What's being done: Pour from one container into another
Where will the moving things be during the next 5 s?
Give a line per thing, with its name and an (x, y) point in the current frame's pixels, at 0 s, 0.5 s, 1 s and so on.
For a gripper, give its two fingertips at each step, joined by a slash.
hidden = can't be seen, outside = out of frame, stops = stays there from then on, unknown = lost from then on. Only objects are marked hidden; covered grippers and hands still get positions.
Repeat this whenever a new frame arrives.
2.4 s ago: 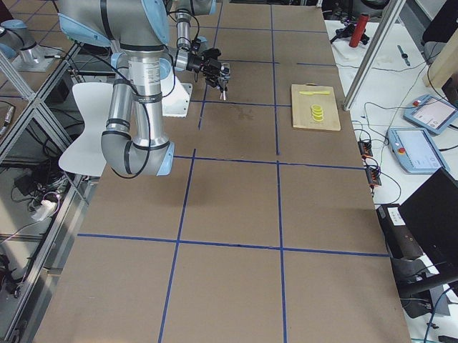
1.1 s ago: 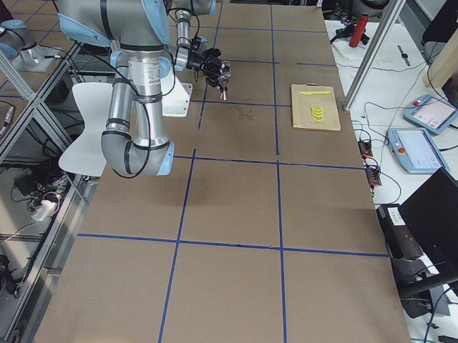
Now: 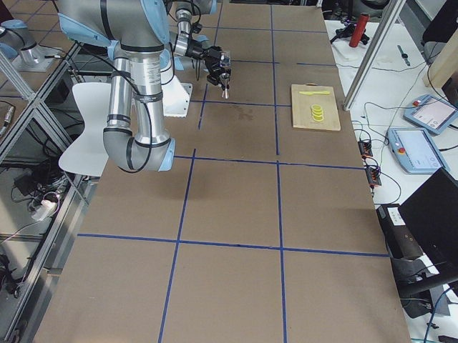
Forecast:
steel jigger: (226, 86) (234, 79) (243, 73) (253, 65) (260, 55) (263, 45) (265, 39) (267, 36) (265, 34) (261, 33) (257, 32)
small clear glass cup: (225, 59) (226, 58) (227, 61) (229, 73) (232, 83) (235, 89) stops
robot's left gripper: (227, 90)/(223, 91) (233, 84)/(230, 85) (243, 76)/(241, 78) (254, 67)/(252, 69) (262, 57)/(260, 59) (263, 45)/(262, 47) (265, 41)/(265, 42) (266, 39)/(266, 41) (264, 30)/(264, 32) (260, 30)/(260, 32) (254, 36)/(253, 37)
robot's right gripper: (225, 64)/(228, 62) (228, 57)/(229, 60) (229, 61)/(230, 67) (231, 75)/(231, 81) (234, 86)/(234, 92) (237, 91)/(236, 97) stops

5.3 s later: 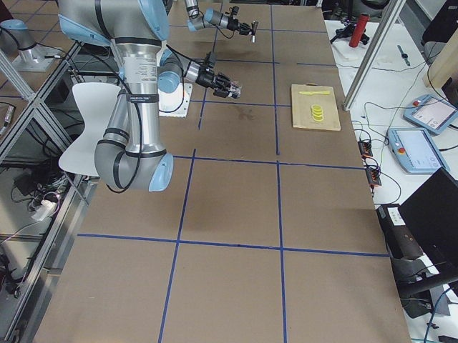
steel jigger: (254, 31) (252, 34) (249, 37) (247, 39) stops
robot's left gripper: (252, 35)/(252, 37) (249, 38)/(249, 39) (247, 41)/(247, 43) (247, 43)/(246, 44) (246, 43)/(246, 44) (245, 41)/(244, 46) (243, 41)/(240, 48) (239, 42)/(237, 48) (237, 36)/(234, 42) (236, 29)/(234, 34) (235, 30)/(233, 34)

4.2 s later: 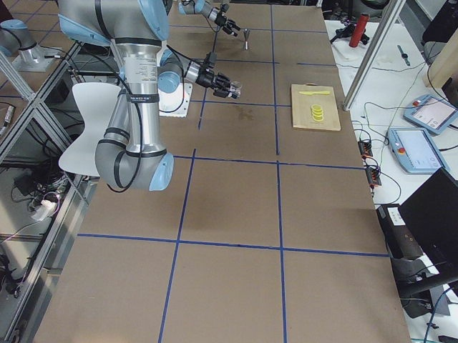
small clear glass cup: (235, 90) (235, 89) (235, 89) (235, 90) (235, 98) (236, 112) (236, 127) (236, 141) (235, 148) stops
robot's left gripper: (237, 33)/(234, 39) (235, 29)/(233, 34) (238, 28)/(236, 32) (249, 26)/(247, 31) (264, 20)/(261, 27) (272, 15)/(268, 22) (273, 14)/(270, 21) stops
robot's right gripper: (237, 91)/(236, 97) (237, 90)/(236, 97) (237, 89)/(237, 96) (237, 90)/(236, 96) (238, 98)/(236, 105) (240, 113)/(239, 119) (239, 130)/(238, 137) (238, 144)/(237, 152) (238, 148)/(237, 155) stops

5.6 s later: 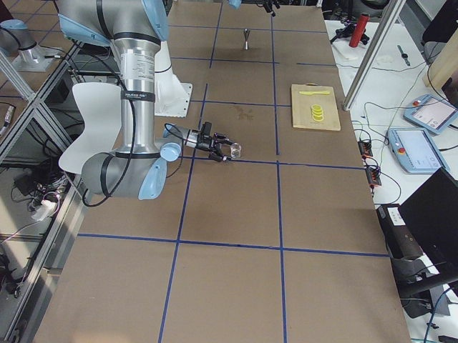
robot's left gripper: (275, 12)/(271, 19) (275, 12)/(271, 19) (275, 12)/(271, 19) (275, 12)/(271, 19) (275, 12)/(271, 19) (275, 14)/(272, 21) (274, 6)/(271, 12) outside/(266, 6) outside/(252, 6) (247, 1)/(245, 6) outside/(249, 6)
robot's right gripper: (233, 145)/(231, 159) (225, 140)/(224, 154) (220, 142)/(219, 156) (220, 152)/(220, 168) (235, 156)/(235, 172) (259, 161)/(261, 177) (278, 185)/(284, 203) (271, 203)/(280, 224) (259, 211)/(269, 234) (250, 217)/(259, 240) (246, 209)/(253, 233)

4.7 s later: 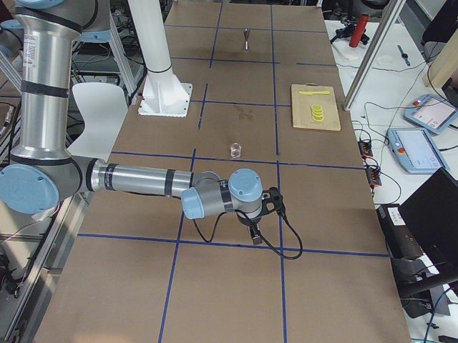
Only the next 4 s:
robot's left gripper: (248, 0)/(246, 6) outside/(249, 5) outside/(244, 5) outside/(242, 4) outside/(246, 5) outside/(250, 5) outside/(252, 0) stops
robot's right gripper: (248, 215)/(256, 239) (244, 203)/(250, 227) (240, 205)/(246, 227) (237, 204)/(243, 227) (235, 206)/(241, 229) stops

